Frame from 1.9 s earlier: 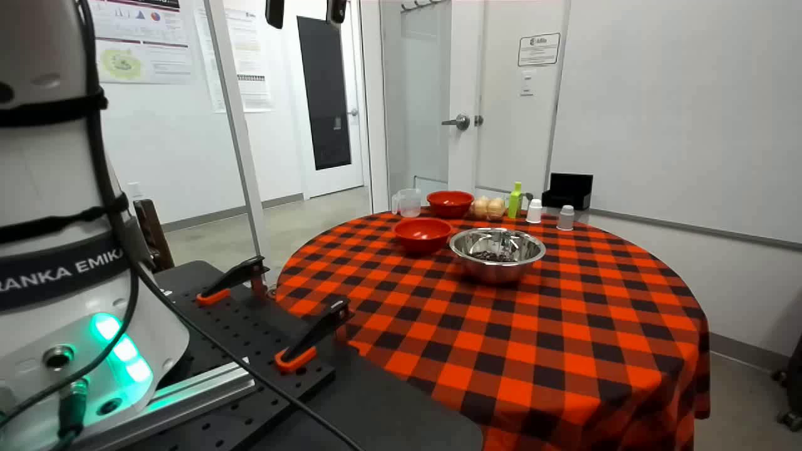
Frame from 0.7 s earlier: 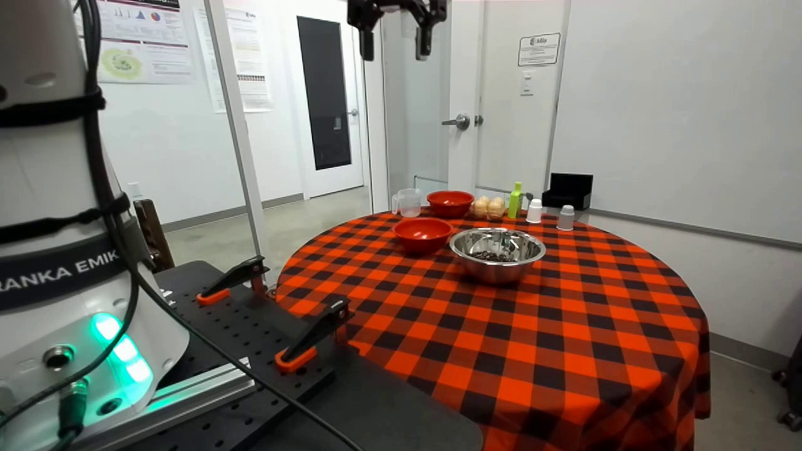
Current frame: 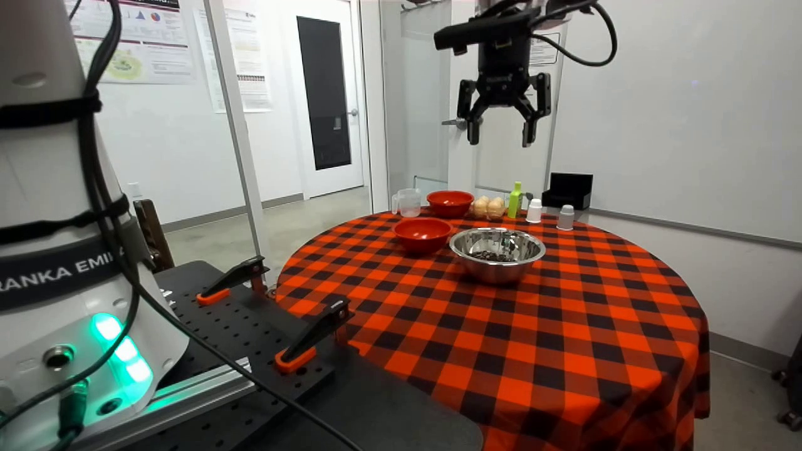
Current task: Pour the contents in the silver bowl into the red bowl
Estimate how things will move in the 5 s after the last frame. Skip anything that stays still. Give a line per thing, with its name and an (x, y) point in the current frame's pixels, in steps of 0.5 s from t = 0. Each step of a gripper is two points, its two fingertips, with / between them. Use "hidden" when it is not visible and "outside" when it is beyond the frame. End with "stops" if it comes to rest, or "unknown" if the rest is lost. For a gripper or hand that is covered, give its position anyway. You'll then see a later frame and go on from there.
silver metal bowl: (497, 254) (497, 254) (497, 254) (497, 254) (497, 254) (497, 254) (497, 254) (489, 252) (478, 245) (467, 237) (456, 229)
gripper: (527, 147)/(478, 145) (560, 196)/(513, 188) (578, 223)/(532, 209) (563, 246)/(522, 226) (556, 261)/(517, 240) (546, 276)/(508, 253) (532, 277)/(514, 265) (523, 273)/(521, 272) (526, 271)/(523, 269) (518, 256)/(515, 255) (500, 233)/(497, 232)

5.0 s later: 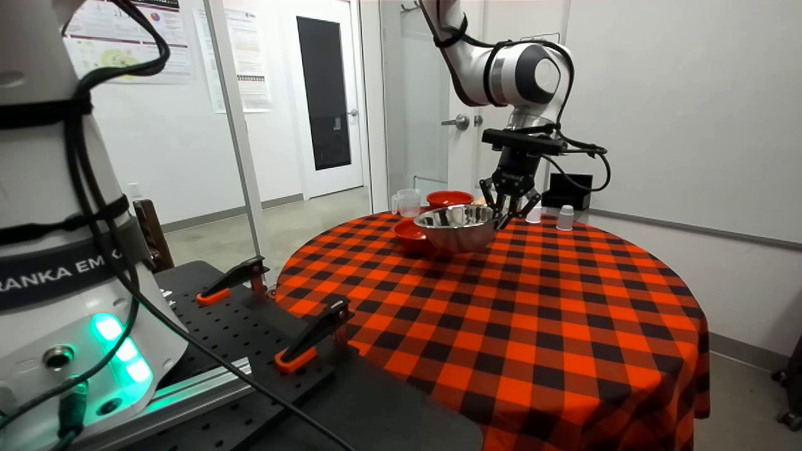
silver metal bowl: (456, 229) (455, 222) (454, 216) (452, 210) (449, 205) (446, 200) (445, 196) (445, 194) (447, 192) (452, 190) (454, 189)
gripper: (500, 233)/(497, 232) (494, 221)/(491, 221) (489, 205)/(486, 206) (498, 186)/(495, 187) (488, 172)/(485, 174) (477, 172)/(475, 174) (470, 169)/(468, 171) (468, 166)/(466, 167) (463, 163)/(462, 165) (468, 157)/(466, 160) (465, 157)/(464, 159)

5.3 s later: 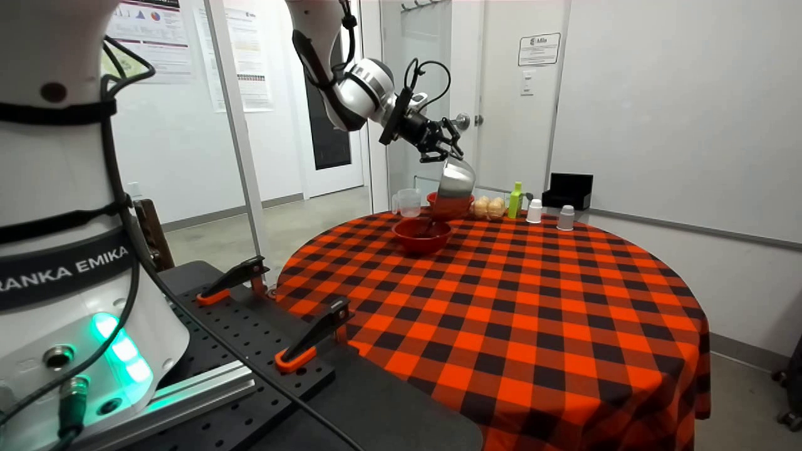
silver metal bowl: (454, 189) (455, 190) (447, 194) (438, 199) (431, 201) (432, 198) (433, 195) (447, 200) (477, 222) (495, 242) (497, 262)
gripper: (464, 156)/(463, 159) (467, 156)/(465, 159) (474, 162)/(472, 164) (474, 170)/(472, 172) (458, 181)/(455, 182) (461, 182)/(458, 183) (473, 189)/(470, 188) (485, 203)/(482, 202) (521, 234)/(518, 233) (540, 257)/(537, 255) (538, 282)/(535, 281)

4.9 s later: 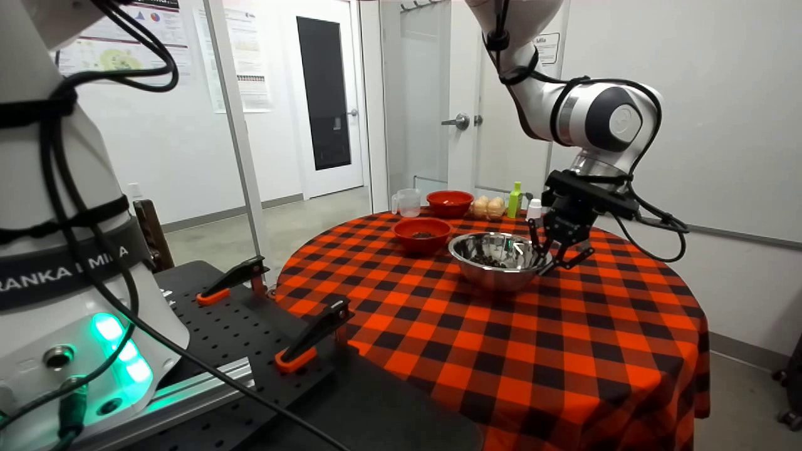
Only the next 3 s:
gripper: (540, 279)/(537, 277) (536, 287)/(522, 279) (552, 262)/(516, 243) (547, 228)/(506, 211) (496, 203)/(456, 188) (440, 170)/(400, 158) (415, 157)/(374, 147)

